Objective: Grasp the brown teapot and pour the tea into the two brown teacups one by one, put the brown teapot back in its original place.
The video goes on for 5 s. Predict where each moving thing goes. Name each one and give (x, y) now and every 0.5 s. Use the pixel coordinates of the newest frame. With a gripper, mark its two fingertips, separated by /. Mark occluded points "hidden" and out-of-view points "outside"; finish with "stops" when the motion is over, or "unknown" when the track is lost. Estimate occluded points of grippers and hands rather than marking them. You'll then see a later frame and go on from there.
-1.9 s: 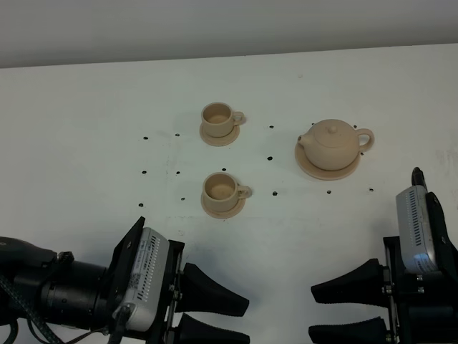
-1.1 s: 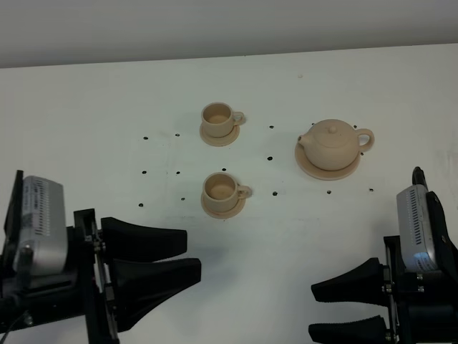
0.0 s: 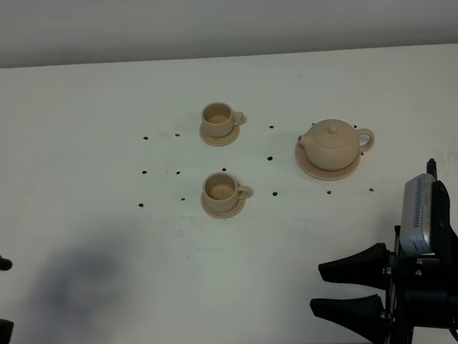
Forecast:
right gripper: (320, 271)/(311, 306) (321, 270)/(312, 304) (321, 269)/(312, 304) (318, 257)/(309, 290) (325, 206)/(309, 232) (333, 155)/(311, 176) (331, 115)/(310, 134) (317, 89)/(300, 105) (339, 92)/(327, 104) (344, 113)/(335, 126) (361, 131)/(356, 144)

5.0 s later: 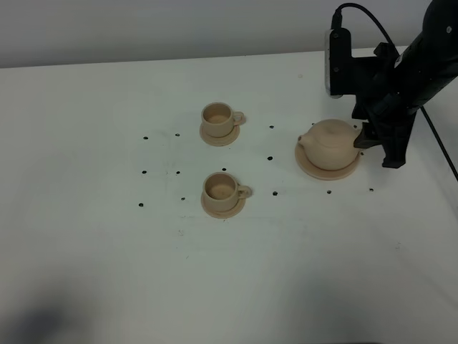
right gripper: (361, 131)/(356, 145) (359, 125)/(354, 137) (357, 119)/(353, 129) (362, 123)/(359, 133) (369, 131)/(367, 142) (367, 132)/(366, 142) (366, 131)/(365, 141) (366, 130)/(365, 140) (364, 133)/(363, 144) stops

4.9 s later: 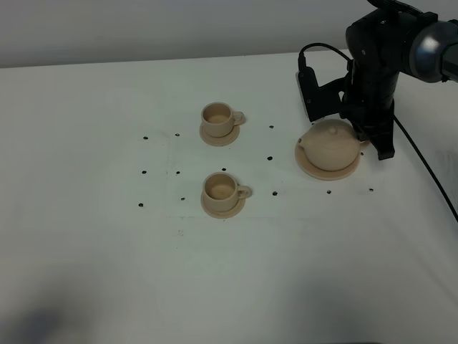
brown teapot: (333, 145) (333, 146) (326, 136) (277, 98) (265, 89) (264, 89) (258, 90) (252, 88) (249, 83) stops
right gripper: (363, 135)/(362, 140) (362, 136)/(362, 142) (357, 128)/(356, 134) (305, 91)/(303, 97) (292, 84)/(291, 90) (290, 83)/(289, 89) (282, 81)/(281, 87) (275, 78)/(275, 83) (272, 71)/(271, 77) (268, 72)/(267, 78) (265, 70)/(265, 76)

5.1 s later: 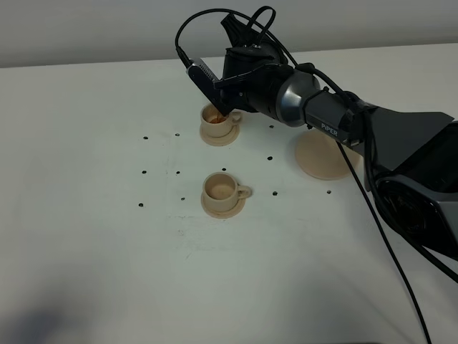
brown teapot: (245, 85) (243, 85) (241, 86) (239, 86) (238, 86) (237, 85) (237, 85) (233, 85) (229, 85) (232, 103) (246, 130)
right gripper: (265, 70)/(264, 75) (260, 69)/(260, 75) (258, 68)/(257, 74) (255, 67)/(255, 73) (256, 69)/(255, 75) (258, 71)/(257, 77) (259, 73)/(258, 78) (258, 79)/(256, 84) (256, 86)/(253, 91) (261, 108)/(257, 113) (275, 136)/(271, 142)

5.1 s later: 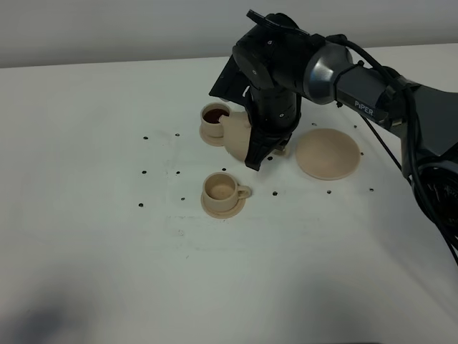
brown teapot: (251, 136) (249, 109) (262, 131) (259, 153) (254, 154) (250, 154) (248, 153) (247, 152) stops
right gripper: (280, 143)/(276, 148) (280, 115)/(276, 120) (293, 133)/(289, 139) (289, 149)/(288, 156) (282, 144)/(284, 150) (275, 139)/(278, 145) (271, 136)/(274, 141) (267, 131)/(271, 137) (265, 129)/(269, 134) stops

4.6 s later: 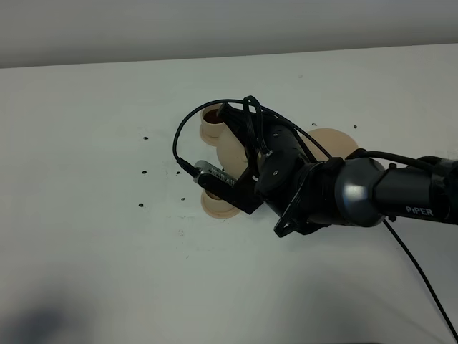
brown teapot: (246, 151) (244, 150) (242, 149) (239, 148) (235, 146) (231, 144) (232, 144) (233, 144) (236, 142) (235, 141) (228, 139)
right gripper: (266, 130)/(269, 135) (262, 128)/(266, 133) (259, 126)/(263, 131) (256, 124)/(260, 129) (251, 122)/(255, 126) (246, 120)/(250, 124) (245, 119)/(250, 124) (245, 119)/(250, 123) (247, 117)/(252, 121) (246, 115)/(250, 119) (239, 113)/(243, 117)

